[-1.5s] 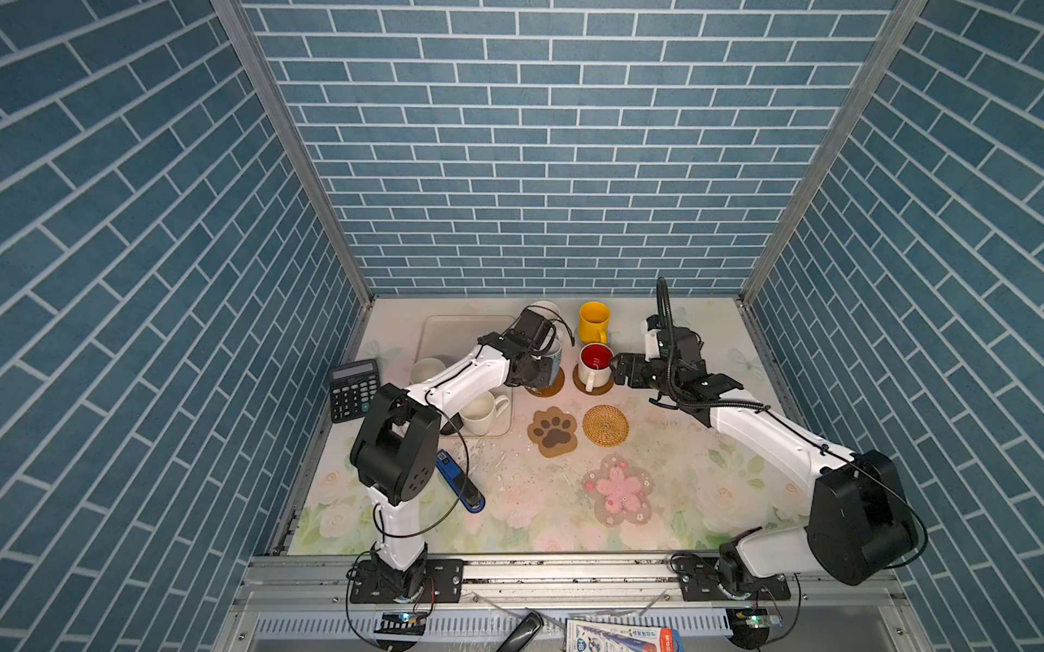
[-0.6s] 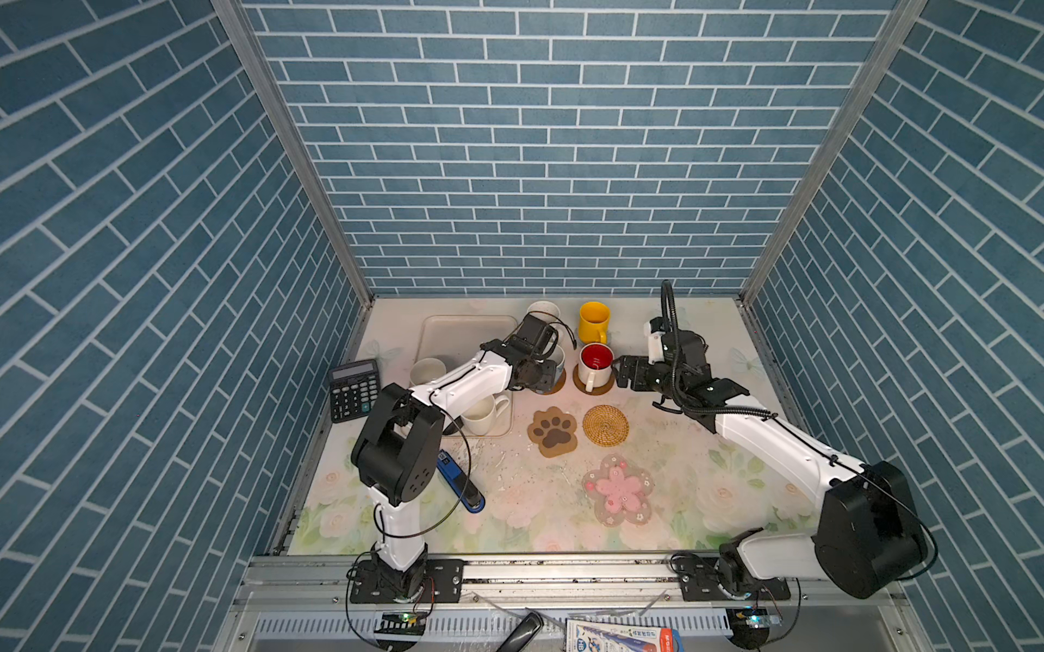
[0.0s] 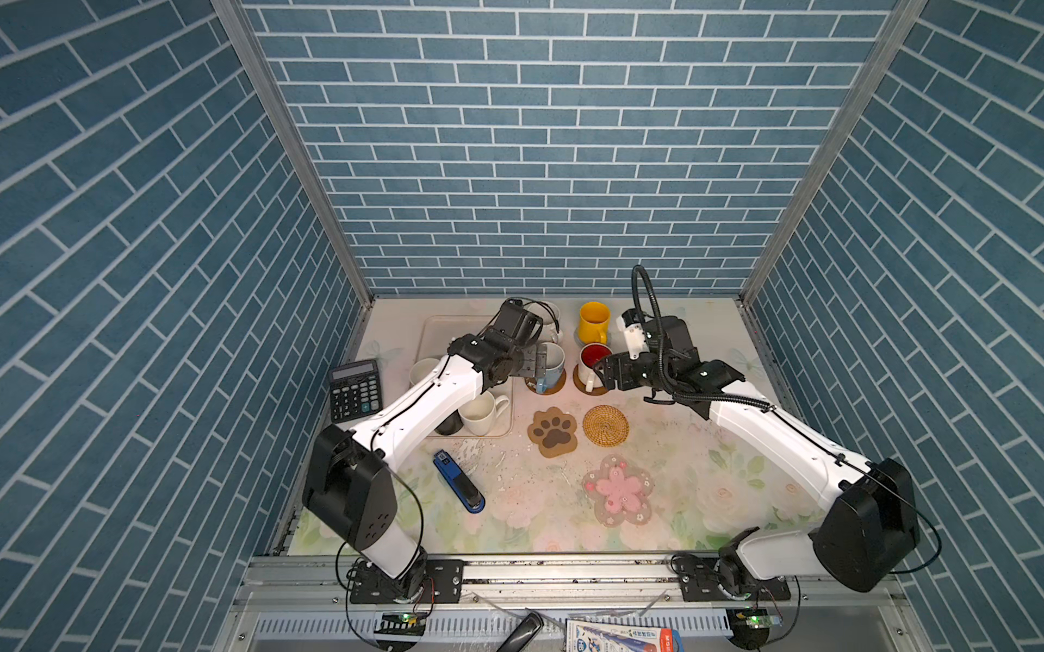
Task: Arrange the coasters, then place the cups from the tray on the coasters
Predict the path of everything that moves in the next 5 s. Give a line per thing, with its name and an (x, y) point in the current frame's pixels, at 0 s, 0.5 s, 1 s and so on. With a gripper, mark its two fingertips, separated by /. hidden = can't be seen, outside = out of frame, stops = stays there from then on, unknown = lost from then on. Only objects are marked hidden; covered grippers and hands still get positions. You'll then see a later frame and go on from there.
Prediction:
robot's left gripper: (501, 355)/(540, 358) (463, 400)/(483, 398) (473, 436)/(474, 436) (474, 439)/(475, 439) (472, 437)/(473, 437) (466, 436)/(467, 436) (449, 426)/(463, 421) (446, 427)/(464, 421) stops
robot's right gripper: (593, 367)/(625, 360) (538, 365)/(555, 357) (500, 376)/(513, 370) (498, 387)/(507, 383) (501, 408)/(508, 404) (503, 414)/(510, 410) (502, 408)/(519, 395) (498, 430)/(515, 414) (496, 424)/(508, 412) stops

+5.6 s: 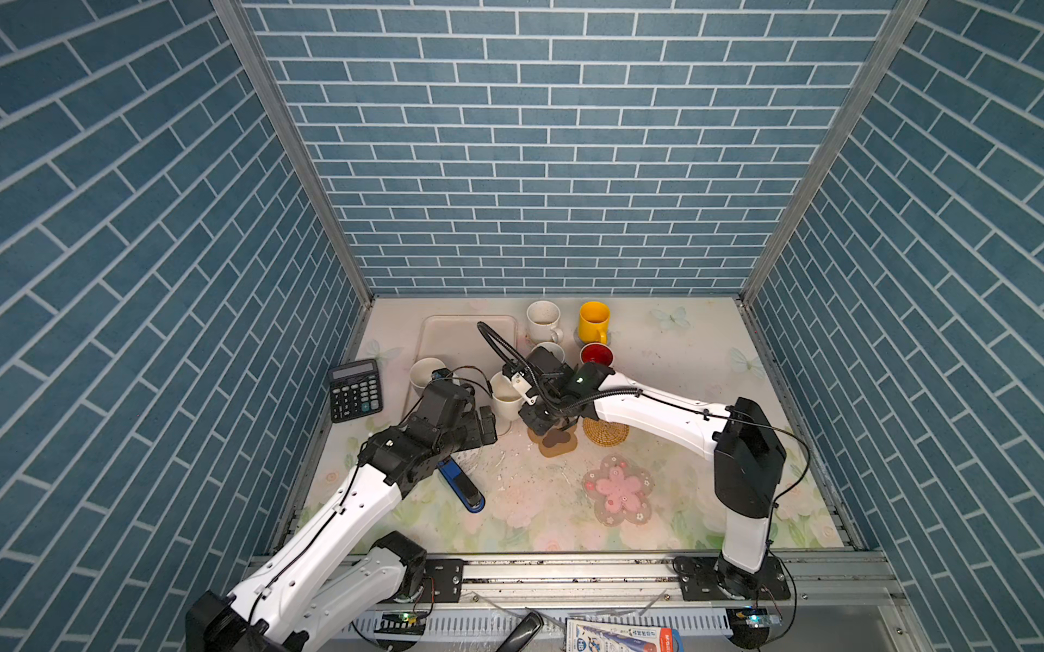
cream mug: (509, 394) (548, 399) (586, 399) (598, 402) (604, 405) stops
robot's left gripper: (452, 428)/(494, 419) (474, 416)/(515, 410) (490, 412)/(531, 407) (494, 410)/(534, 405) (492, 408)/(533, 403) (482, 403)/(523, 397) (471, 392)/(512, 383) (482, 362)/(489, 360) (467, 362)/(468, 361) (467, 371)/(468, 370) (467, 386)/(468, 386)
robot's right gripper: (527, 417)/(530, 413) (565, 423)/(569, 420) (599, 426)/(603, 424) (616, 430)/(621, 429) (617, 433)/(622, 432) (615, 433)/(622, 431) (608, 432)/(630, 425) (613, 418)/(637, 411) (603, 413)/(626, 406) (595, 410)/(618, 402) (595, 410)/(617, 402)

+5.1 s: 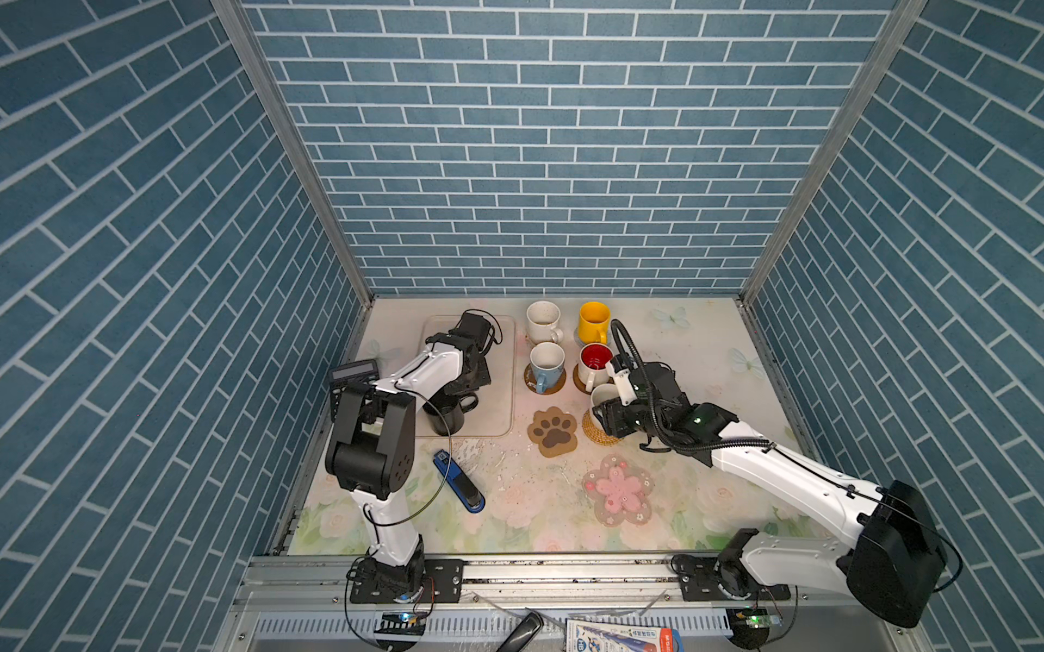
black mug: (447, 409) (452, 411) (452, 411) (452, 411) (452, 411) (451, 409) (449, 402) (450, 396) (456, 397) (470, 394) (492, 383)
robot's left gripper: (468, 386)/(469, 386) (472, 398)/(474, 398) (475, 393)/(476, 393) (426, 383)/(467, 369) (388, 414)/(435, 394) (390, 420)/(437, 401) (394, 423)/(440, 404) (394, 425)/(440, 406) (394, 425)/(440, 406) (398, 420)/(444, 403) (410, 413)/(455, 397)
robot's right gripper: (595, 410)/(617, 402) (595, 409)/(618, 401) (589, 411)/(612, 402) (538, 407)/(559, 391) (490, 410)/(506, 389) (473, 417)/(486, 399) (469, 416)/(477, 404) (466, 413)/(470, 409) (475, 416)/(478, 412) (489, 413)/(492, 408) (507, 401)/(511, 397)

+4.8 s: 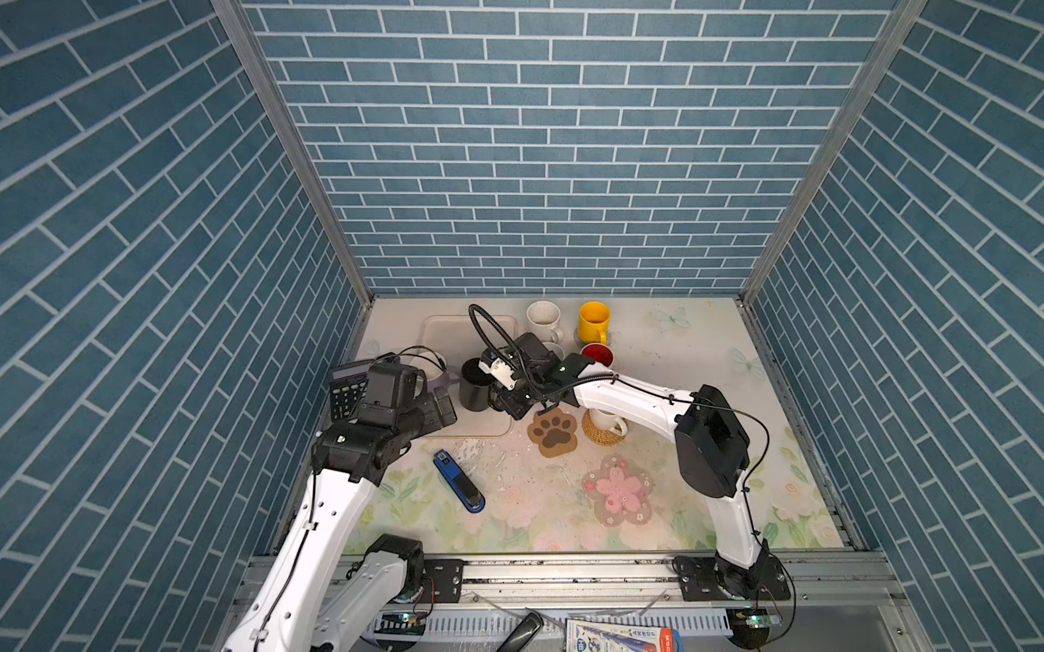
black mug: (478, 385) (509, 381) (564, 416) (599, 441) (618, 462) (621, 466) stops
robot's left gripper: (404, 417)/(449, 400) (431, 407)/(475, 395) (464, 396)/(507, 389) (482, 393)/(523, 386) (483, 392)/(524, 385) (480, 390)/(521, 384) (467, 392)/(508, 383) (457, 397)/(499, 387) (447, 395)/(488, 383) (441, 377)/(479, 363) (437, 373)/(473, 360)
robot's right gripper: (497, 404)/(501, 399) (530, 405)/(534, 400) (587, 442)/(591, 436) (624, 471)/(629, 466) (635, 494)/(640, 490) (638, 497)/(643, 494) (633, 499)/(640, 495) (623, 499)/(642, 489) (608, 470)/(636, 453) (602, 407)/(633, 396) (597, 395)/(627, 385)

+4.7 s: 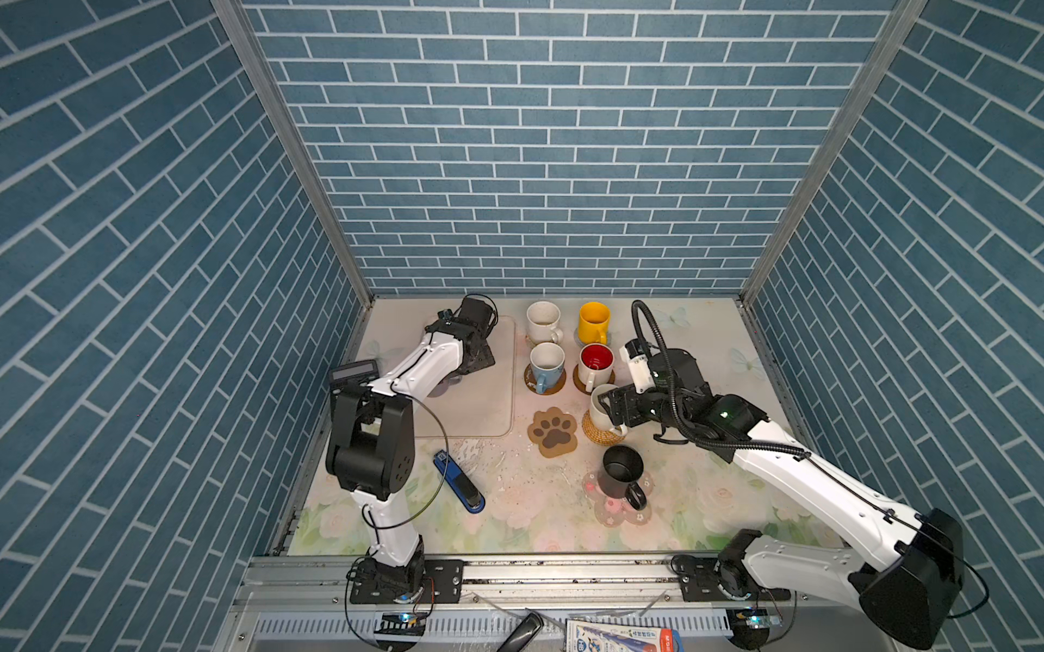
robot's left gripper: (439, 372)/(477, 360) (434, 374)/(469, 361) (434, 383)/(462, 373) (430, 377)/(460, 365) (426, 386)/(458, 371) (433, 391)/(463, 374) (437, 389)/(460, 376) (439, 390)/(447, 386) (439, 391)/(444, 387) (447, 387)/(453, 384) (470, 382)/(476, 381)
robot's right gripper: (600, 397)/(631, 388) (596, 390)/(625, 381) (591, 391)/(619, 382) (590, 392)/(617, 383) (588, 394)/(614, 384) (587, 396)/(611, 386) (585, 398)/(609, 388) (583, 399)/(608, 389) (582, 399)/(610, 388) (585, 398)/(618, 386) (596, 392)/(629, 383)

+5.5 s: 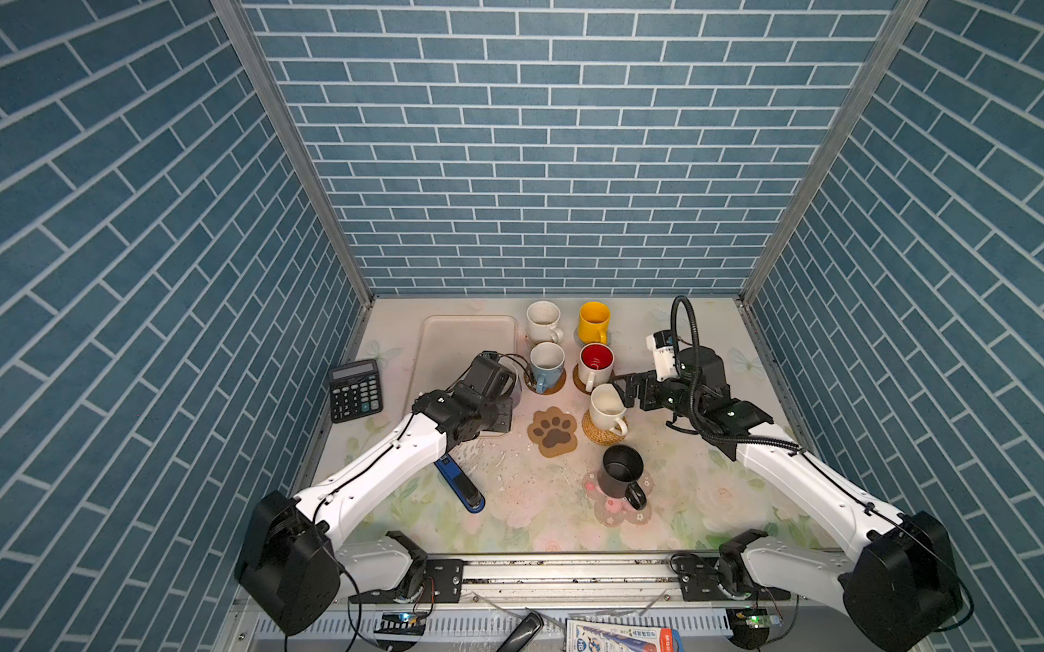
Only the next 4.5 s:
lavender mug: (502, 391) (533, 403) (551, 414) (555, 421) stops
robot's left gripper: (495, 409)/(501, 409) (519, 424)/(525, 426) (535, 433)/(541, 436) (539, 441)/(545, 443) (543, 437)/(548, 440) (533, 427)/(559, 440) (508, 382)/(552, 395) (417, 400)/(464, 390) (392, 400)/(435, 391) (386, 387)/(427, 378)
robot's right gripper: (614, 379)/(648, 375) (618, 377)/(652, 374) (621, 376)/(655, 374) (621, 375)/(655, 373) (621, 376)/(655, 374) (622, 375)/(656, 373) (638, 370)/(675, 370) (690, 378)/(734, 390) (723, 382)/(767, 400) (713, 393)/(756, 406)

